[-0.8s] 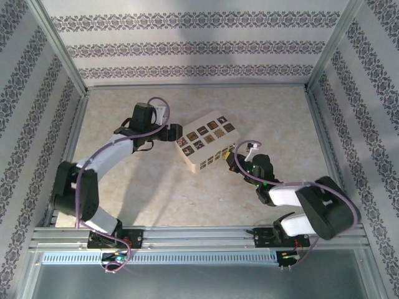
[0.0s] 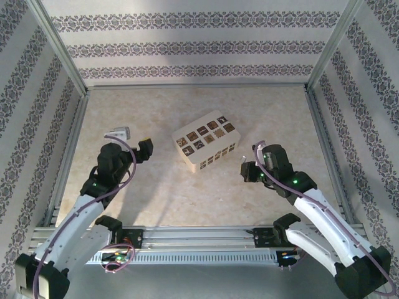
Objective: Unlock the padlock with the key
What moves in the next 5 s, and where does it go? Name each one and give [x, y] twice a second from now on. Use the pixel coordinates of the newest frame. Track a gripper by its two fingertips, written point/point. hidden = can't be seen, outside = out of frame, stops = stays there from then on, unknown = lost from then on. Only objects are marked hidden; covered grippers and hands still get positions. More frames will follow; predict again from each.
silver key with ring: [244, 159] hidden hidden hidden [224, 191] stops
robot's left gripper: [127, 139]/[148, 139] [120, 140]/[141, 138] [119, 141]/[141, 138] [119, 141]/[141, 138] [119, 141]/[141, 138] [119, 141]/[141, 138] [115, 140]/[139, 137] [108, 140]/[133, 137] [100, 148]/[126, 143] [93, 150]/[119, 145] [92, 150]/[118, 145]
robot's right gripper: [242, 168]/[242, 168] [240, 186]/[241, 186] [237, 194]/[238, 194] [230, 197]/[231, 197] [225, 199]/[228, 200] [225, 195]/[231, 196] [228, 186]/[237, 187] [236, 163]/[252, 164] [257, 147]/[279, 150] [264, 143]/[286, 145] [263, 140]/[284, 142]

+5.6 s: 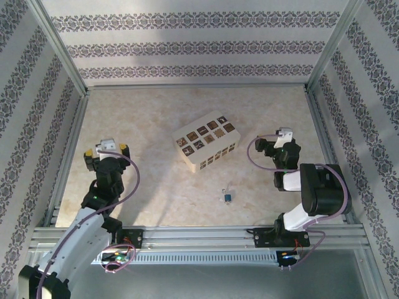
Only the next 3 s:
robot's left gripper: [93, 150]/[119, 146] [100, 156]/[124, 153] [107, 156]/[130, 154] [115, 145]/[137, 145] [119, 142]/[141, 142] [115, 136]/[137, 136] [117, 138]/[138, 138]

